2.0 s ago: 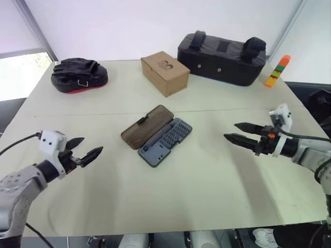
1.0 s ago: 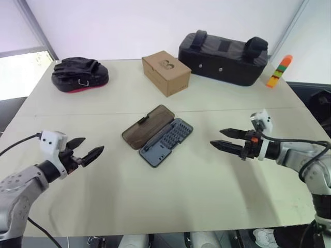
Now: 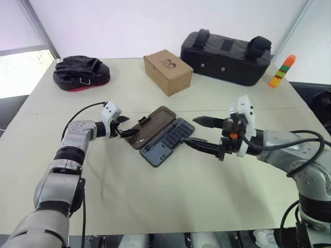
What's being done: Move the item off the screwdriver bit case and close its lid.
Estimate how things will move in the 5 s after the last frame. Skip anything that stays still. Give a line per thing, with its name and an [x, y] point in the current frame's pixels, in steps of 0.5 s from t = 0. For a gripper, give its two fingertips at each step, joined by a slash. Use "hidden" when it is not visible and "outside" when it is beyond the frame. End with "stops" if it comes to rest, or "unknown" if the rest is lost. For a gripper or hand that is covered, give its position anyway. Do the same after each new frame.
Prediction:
screwdriver bit case with translucent lid: [159, 136] [159, 138] [169, 143] [176, 160] [174, 160] stops
left gripper: [129, 118]/[140, 130] [139, 125]/[138, 128] [153, 122]/[152, 124] [165, 133]/[164, 135] [161, 131]/[160, 137] [154, 116]/[157, 136] [147, 122]/[151, 132] [150, 164]/[149, 168] [151, 170]/[150, 174] [153, 176]/[152, 180] [153, 176]/[152, 179]
right gripper: [192, 119]/[182, 140] [196, 122]/[185, 141] [199, 126]/[188, 146] [205, 139]/[193, 158] [205, 139]/[193, 157] [204, 136]/[193, 155] [203, 131]/[193, 148] [199, 124]/[190, 142] [198, 126]/[190, 142] [197, 128]/[190, 143] [193, 133]/[190, 141]

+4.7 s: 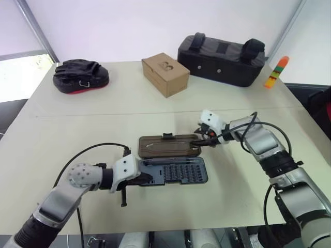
screwdriver bit case with translucent lid: [173, 160] [172, 160] [171, 160] [170, 159] [170, 157] [170, 156] [170, 155] [170, 154] [172, 153] [172, 159] [173, 164]
left gripper: [153, 177]/[152, 180] [153, 176]/[152, 178] [152, 174]/[151, 177] [153, 170]/[152, 172] [155, 164]/[154, 167] [157, 159]/[156, 161] [127, 124]/[126, 126] [143, 134]/[143, 136] [148, 132]/[148, 134] [154, 138]/[154, 140] [160, 143]/[160, 145]
right gripper: [194, 132]/[190, 143] [193, 133]/[190, 140] [191, 135]/[190, 138] [191, 133]/[190, 135] [191, 131]/[191, 133] [192, 129]/[191, 131] [192, 128]/[192, 130] [193, 126]/[191, 131] [195, 119]/[188, 139] [202, 111]/[193, 128] [208, 102]/[199, 117]

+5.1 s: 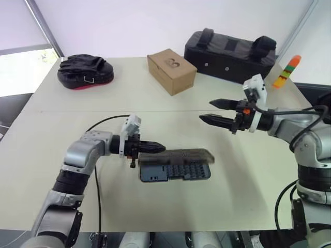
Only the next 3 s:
screwdriver bit case with translucent lid: [175, 165] [175, 166] [174, 167] [174, 166] [174, 165] [170, 163] [169, 162]
left gripper: [166, 148]/[165, 150] [162, 138]/[161, 140] [166, 134]/[165, 136] [178, 139]/[177, 141] [179, 144]/[178, 146] [173, 148]/[171, 149] [170, 148]/[169, 150]
right gripper: [209, 102]/[199, 116] [192, 133]/[188, 140] [179, 165]/[179, 168] [172, 183]/[172, 185] [167, 176]/[167, 179] [163, 173]/[163, 176] [161, 172]/[161, 174]

